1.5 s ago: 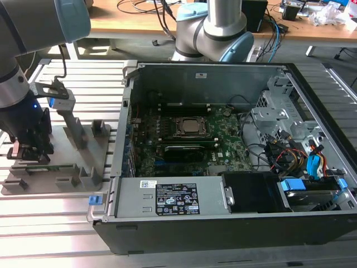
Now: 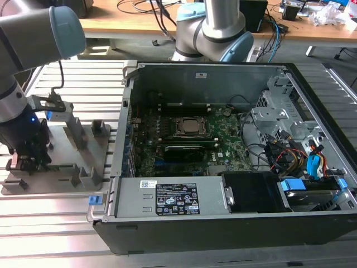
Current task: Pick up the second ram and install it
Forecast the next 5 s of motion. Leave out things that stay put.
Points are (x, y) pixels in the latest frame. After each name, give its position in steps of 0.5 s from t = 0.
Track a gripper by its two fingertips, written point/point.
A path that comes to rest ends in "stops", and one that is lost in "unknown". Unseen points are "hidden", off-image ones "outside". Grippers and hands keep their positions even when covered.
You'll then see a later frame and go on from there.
green RAM stick: (43, 169) (43, 169) (42, 169) (42, 169) (42, 169) (42, 169) (42, 169) (41, 167) (40, 166) (39, 165) (38, 163)

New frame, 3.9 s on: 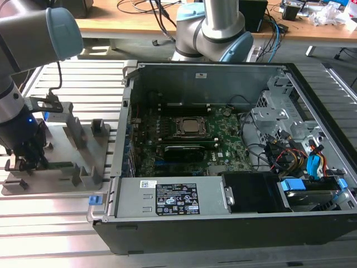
green RAM stick: (40, 166) (39, 165) (38, 163) (37, 161) (34, 158) (32, 155) (30, 153) (29, 151) (27, 149) (25, 146) (22, 142)
gripper: (45, 173)/(44, 175) (43, 171)/(43, 173) (42, 170)/(42, 172) (41, 168)/(41, 170) (39, 166)/(39, 167) (37, 163)/(36, 164) (35, 161)/(34, 162) (33, 158)/(32, 160) (32, 157)/(31, 158) (30, 155)/(30, 156) (27, 151)/(27, 153)

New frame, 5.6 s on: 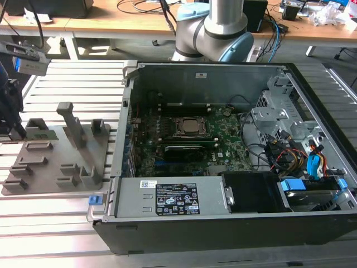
green RAM stick: (18, 136) (13, 130) (7, 122) (2, 114) (1, 108) (0, 101) (0, 100) (4, 100) (16, 100) (36, 101) (59, 101)
gripper: (22, 145)/(22, 146) (18, 139)/(17, 141) (13, 133)/(13, 135) (9, 127)/(8, 129) (1, 118)/(1, 119) outside outside (5, 113)/(4, 115) (18, 113)/(17, 115) (40, 113)/(39, 115) (56, 113)/(55, 114)

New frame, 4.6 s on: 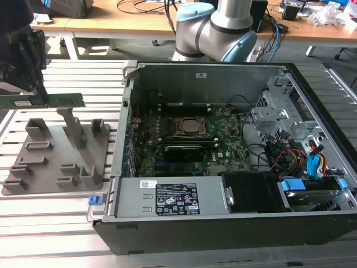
green RAM stick: (40, 101) (63, 101) (87, 101) (110, 101) (125, 101) (144, 101) (165, 102) (190, 102) (208, 102) (224, 102) (240, 101)
gripper: (46, 113)/(45, 114) (61, 113)/(61, 114) (86, 112)/(86, 114) (105, 112)/(105, 113) (125, 111)/(124, 113) (141, 111)/(141, 112) (163, 110)/(163, 112) (184, 110)/(184, 111) (204, 109)/(205, 110) (230, 108)/(230, 110) (246, 108)/(247, 109)

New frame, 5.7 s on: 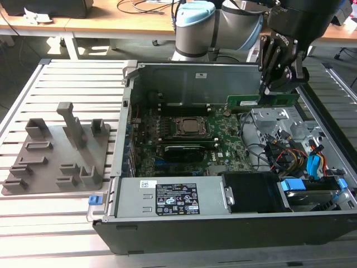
green RAM stick: (262, 101) (247, 99) (241, 97) (237, 93) (231, 87) (225, 86) (220, 87) (217, 90) (214, 94) (212, 98) (210, 102)
gripper: (259, 107)/(259, 108) (244, 107)/(245, 108) (238, 103)/(239, 105) (232, 98)/(233, 99) (227, 93)/(227, 94) (222, 89)/(222, 90) (217, 92)/(217, 93) (213, 97)/(213, 98) (208, 106)/(208, 107) stops

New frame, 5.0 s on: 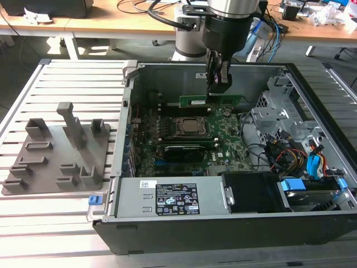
green RAM stick: (210, 102) (208, 104) (207, 106) (205, 109) (204, 111) (203, 112) (203, 115) (202, 119) (201, 122) (201, 124) (200, 127)
gripper: (208, 106)/(208, 107) (206, 106)/(206, 107) (203, 109)/(203, 110) (202, 113)/(202, 114) (202, 115)/(202, 116) (202, 117)/(202, 118) (201, 120)/(201, 121) (201, 123)/(201, 124) (200, 126)/(200, 127) (200, 128)/(200, 129) (199, 130)/(199, 131)

